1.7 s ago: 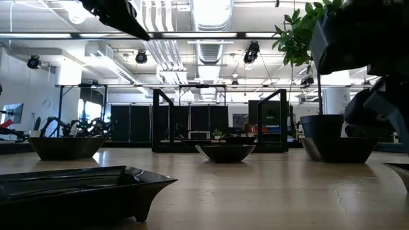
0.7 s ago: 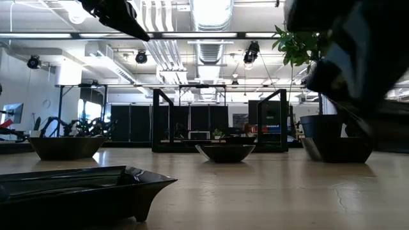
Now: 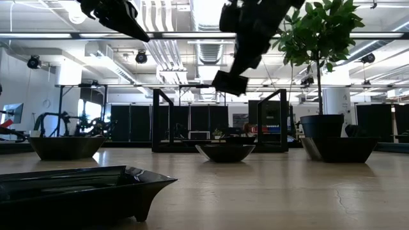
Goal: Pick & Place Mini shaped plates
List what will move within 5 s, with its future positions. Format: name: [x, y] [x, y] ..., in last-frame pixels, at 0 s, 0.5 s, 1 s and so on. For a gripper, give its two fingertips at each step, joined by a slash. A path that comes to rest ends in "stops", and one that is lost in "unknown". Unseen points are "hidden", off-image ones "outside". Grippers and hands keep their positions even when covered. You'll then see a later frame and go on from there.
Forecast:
small black square dish: [230, 83] [227, 101] [225, 119] [222, 137] [222, 138] [222, 139] [222, 141] [222, 143] stops
robot's left gripper: [148, 39]/[147, 39] [149, 38]/[148, 38] [149, 38]/[148, 38] [149, 38]/[148, 38] [149, 38]/[148, 38] [149, 38]/[148, 38] [149, 38]/[148, 38] [149, 38]/[148, 38] [134, 53]/[134, 52] [116, 77]/[115, 77] [97, 116]/[95, 116]
robot's right gripper: [230, 77]/[230, 77] [230, 90]/[230, 90] [224, 113]/[224, 113] [221, 132]/[221, 132] [220, 134]/[220, 134] [221, 134]/[221, 134] [220, 134]/[219, 133] [217, 130]/[217, 130] [218, 92]/[218, 92] [230, 61]/[229, 62] [234, 53]/[233, 54]

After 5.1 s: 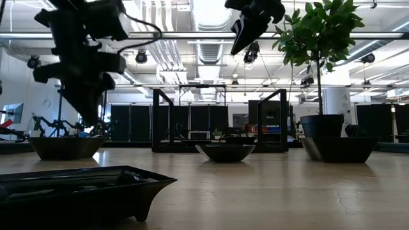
black flared square dish: [66, 148] [66, 148] [71, 144] [92, 128] [113, 111] [156, 78] [182, 59] [188, 56] [191, 52] [194, 48] [199, 44]
robot's left gripper: [94, 123]/[92, 123] [88, 133]/[86, 134] [84, 142]/[82, 143] [84, 139]/[84, 139] [113, 104]/[113, 104] [154, 66]/[154, 66] [174, 49]/[174, 49] [179, 48]/[179, 48] [179, 45]/[179, 45] [182, 41]/[182, 41] [188, 35]/[188, 35]
robot's right gripper: [234, 53]/[233, 54] [235, 53]/[234, 54] [236, 54]/[235, 55] [236, 54]/[235, 55] [237, 54]/[235, 55] [237, 55]/[236, 55] [236, 54]/[235, 55] [225, 48]/[224, 49] [210, 35]/[209, 37] [209, 40]/[209, 41] [210, 42]/[210, 42]

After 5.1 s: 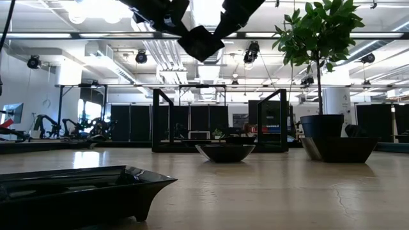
black flared square dish: [201, 43] [207, 46] [223, 60] [234, 76] [233, 85] [238, 100] [233, 103] [232, 104] [233, 108] [231, 117] [230, 124]
potted green plant: [319, 74] [319, 74] [320, 74] [319, 74] [319, 74] [319, 74] [319, 74] [319, 74] [319, 74] [314, 75] [310, 76]
robot's left gripper: [188, 34]/[188, 34] [187, 34]/[189, 34] [178, 31]/[181, 31] [172, 27]/[174, 27] [167, 27]/[170, 28] [167, 29]/[169, 30] stops
robot's right gripper: [211, 43]/[211, 43] [211, 43]/[211, 43] [230, 58]/[230, 58] [246, 75]/[246, 75] [244, 85]/[244, 85] [248, 101]/[248, 101] [244, 106]/[244, 106] [239, 102]/[239, 102] [244, 108]/[244, 108] [238, 113]/[238, 113] [239, 116]/[239, 116]

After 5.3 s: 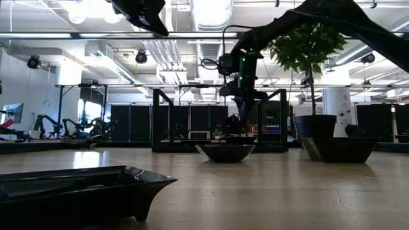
robot's left gripper: [165, 33]/[167, 33] [165, 33]/[167, 33] [165, 33]/[167, 33] [165, 33]/[167, 33] [165, 33]/[167, 33] [165, 33]/[167, 33] [165, 33]/[167, 33] [165, 33]/[167, 33] [163, 30]/[165, 30] [152, 27]/[154, 27] [129, 50]/[130, 50]
robot's right gripper: [242, 119]/[242, 119] [242, 122]/[242, 122] [244, 123]/[244, 123] [243, 122]/[243, 122] [243, 122]/[243, 122] [241, 122]/[241, 122] [241, 122]/[241, 122] [239, 121]/[242, 122] [237, 98]/[239, 98] [234, 67]/[235, 67] [235, 37]/[236, 37]

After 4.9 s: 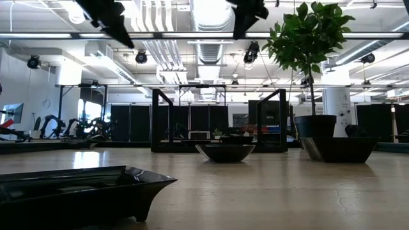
shallow black curved dish: [225, 153] [225, 153] [225, 153] [225, 153] [225, 153] [225, 153] [225, 153] [225, 153] [227, 153] [225, 150] [217, 104]
robot's left gripper: [131, 46]/[132, 46] [97, 61]/[95, 60] [38, 34]/[27, 29] [64, 57]/[54, 57] [147, 68]/[146, 67] [184, 121]/[187, 119] [192, 137]/[196, 136] [199, 143]/[203, 141] [201, 151]/[205, 149] [205, 150]/[205, 150] [208, 102]/[208, 102]
robot's right gripper: [235, 39]/[235, 39] [242, 23]/[242, 23] [258, 15]/[258, 15] [260, 10]/[260, 10] [266, 14]/[266, 14] [270, 7]/[270, 8] outside/[275, 0] [276, 0]/[276, 1] [276, 1]/[276, 2] stops

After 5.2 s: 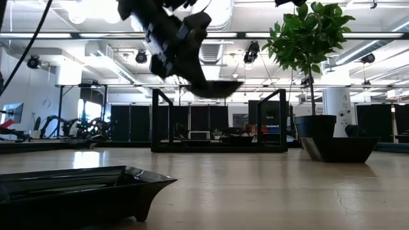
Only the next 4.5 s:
shallow black curved dish: [214, 89] [202, 73] [198, 90] [195, 105] [195, 116] [195, 127] [195, 133] [195, 139] [196, 143] [196, 143]
robot's left gripper: [203, 85]/[203, 85] [194, 68]/[194, 68] [192, 82]/[192, 82] [196, 103]/[196, 103] [195, 114]/[195, 114] [195, 118]/[195, 118] [193, 121]/[193, 121] [193, 122]/[193, 122] [194, 120]/[194, 120] [202, 94]/[202, 94]

